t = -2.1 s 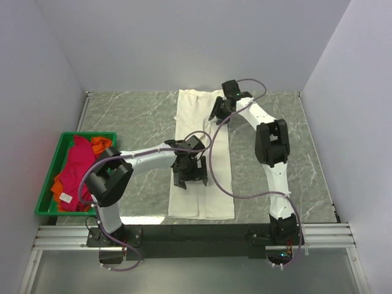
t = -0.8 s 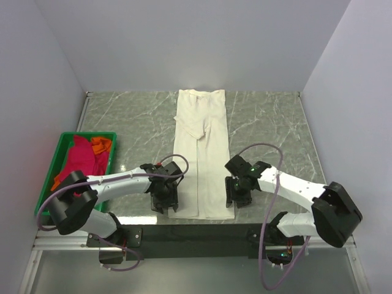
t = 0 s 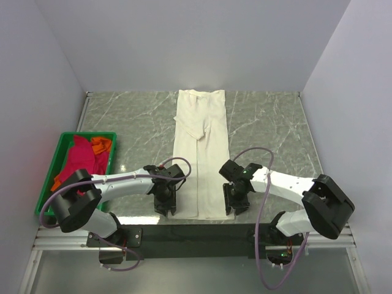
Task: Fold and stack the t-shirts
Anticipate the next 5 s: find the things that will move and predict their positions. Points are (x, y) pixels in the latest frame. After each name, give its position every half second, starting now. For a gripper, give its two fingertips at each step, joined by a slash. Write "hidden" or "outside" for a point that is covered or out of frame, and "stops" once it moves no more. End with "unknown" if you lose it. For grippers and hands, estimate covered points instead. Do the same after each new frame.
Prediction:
cream t-shirt: (202, 157) (201, 157) (201, 156) (201, 145) (201, 135) (201, 133) stops
robot's left gripper: (166, 215)/(173, 214) (173, 216)/(173, 216) (178, 208)/(178, 208) (177, 180)/(177, 180) (177, 150)/(177, 150) (177, 146)/(177, 146) (178, 142)/(178, 142) (168, 142)/(182, 137) (181, 154)/(191, 152) (183, 166)/(189, 164) (183, 165)/(190, 164)
robot's right gripper: (227, 214)/(235, 214) (229, 216)/(229, 216) (226, 207)/(226, 207) (224, 181)/(224, 181) (226, 150)/(226, 150) (225, 145)/(225, 145) (224, 139)/(224, 139) (223, 139)/(227, 139) (214, 146)/(217, 146) (212, 144)/(214, 144) (219, 122)/(221, 123)

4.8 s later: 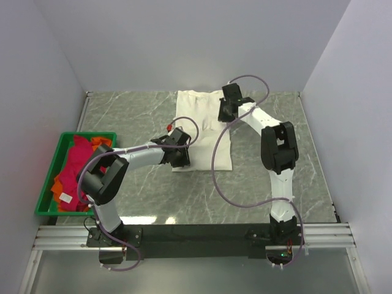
robot's left gripper: (184, 166)/(190, 164) (179, 148)/(187, 145) (181, 137)/(182, 136) (175, 135)/(182, 132) (180, 165)/(181, 165) (180, 166)/(180, 166) (177, 168)/(177, 168) (174, 167)/(175, 167) (162, 169)/(173, 162) (166, 167)/(179, 162) (168, 167)/(177, 164)
robot's right gripper: (219, 121)/(221, 121) (223, 126)/(224, 126) (221, 133)/(222, 133) (221, 132)/(221, 132) (189, 160)/(189, 160) (202, 165)/(202, 165) (230, 163)/(230, 163) (225, 141)/(225, 141) (229, 144)/(229, 144) (234, 145)/(243, 149) (229, 159)/(239, 162)

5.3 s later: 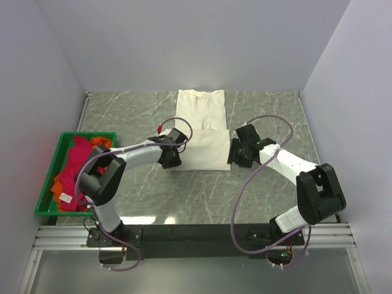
cream t-shirt: (201, 132) (201, 132) (201, 132) (201, 132) (200, 135) (200, 152) (199, 163) (199, 161) (198, 159) (197, 156) (197, 153)
robot's left gripper: (171, 167)/(176, 166) (175, 167)/(176, 166) (175, 167)/(176, 166) (175, 167)/(176, 167) (175, 168)/(175, 168) (173, 186)/(174, 186) (172, 216)/(173, 216) (170, 197)/(170, 197) (166, 167)/(166, 167) (167, 147)/(168, 146) (173, 140)/(173, 140)
robot's right gripper: (228, 163)/(239, 165) (228, 168)/(237, 171) (226, 166)/(235, 169) (225, 167)/(231, 169) (225, 168)/(225, 168) (231, 187)/(231, 187) (237, 206)/(237, 206) (233, 198)/(233, 198) (229, 174)/(229, 174) (225, 155)/(225, 155) (224, 147)/(224, 147)

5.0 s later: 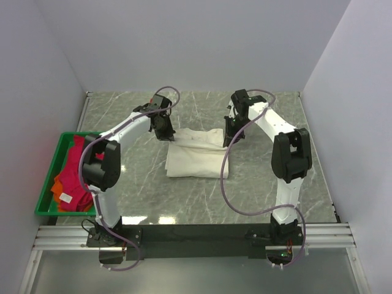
cream t-shirt: (197, 153) (197, 151) (197, 148) (197, 145) (197, 144) stops
robot's left gripper: (173, 140)/(173, 140) (174, 137)/(174, 137) (173, 137)/(174, 137) (170, 134)/(173, 132) (161, 129)/(175, 123) (181, 130)/(187, 129) (179, 124)/(184, 122) (171, 115)/(182, 108) (180, 151)/(180, 151) stops
robot's right gripper: (225, 147)/(225, 147) (224, 145)/(224, 145) (224, 139)/(224, 139) (220, 132)/(223, 132) (218, 126)/(222, 126) (207, 135)/(209, 135) (210, 124)/(211, 126) (209, 116)/(211, 118) (180, 154)/(180, 154) (187, 158)/(187, 158) (215, 154)/(215, 154)

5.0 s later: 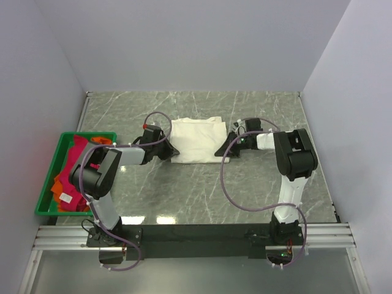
cream t-shirt: (199, 142) (199, 142) (199, 141) (198, 141) (198, 141) (198, 140) (198, 140) (202, 139) (207, 137) (238, 130) (277, 125)
robot's left gripper: (178, 152)/(178, 152) (172, 150)/(174, 148) (175, 161)/(175, 161) (171, 156)/(172, 155) (181, 122)/(182, 121) (175, 127)/(177, 126) (148, 112)/(165, 103) (113, 140)/(134, 132) (112, 143)/(132, 136) stops
robot's right gripper: (215, 155)/(215, 155) (219, 155)/(219, 155) (219, 156)/(219, 156) (221, 147)/(221, 147) (216, 120)/(216, 120) (221, 126)/(221, 126) (229, 120)/(236, 124) (223, 142)/(230, 145) (220, 143)/(220, 143) (263, 126)/(263, 126) (306, 131)/(306, 131)

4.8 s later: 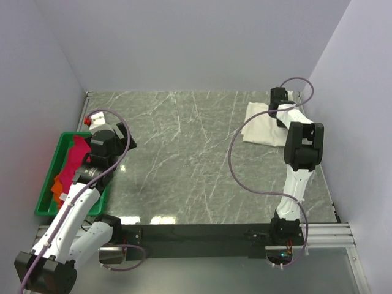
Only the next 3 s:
cream t-shirt: (270, 125) (284, 126) (288, 126) stops
robot's left gripper: (110, 143)/(130, 135) (111, 144)/(131, 136) (111, 145)/(132, 137) (103, 144)/(124, 134) (77, 153)/(96, 139) (81, 168)/(97, 155) (85, 167)/(102, 155)
robot's right gripper: (293, 128)/(293, 128) (309, 128)/(313, 128) (290, 118)/(300, 121) (291, 113)/(305, 122) (292, 139)/(314, 149) (282, 149)/(302, 157) (283, 150)/(304, 158)

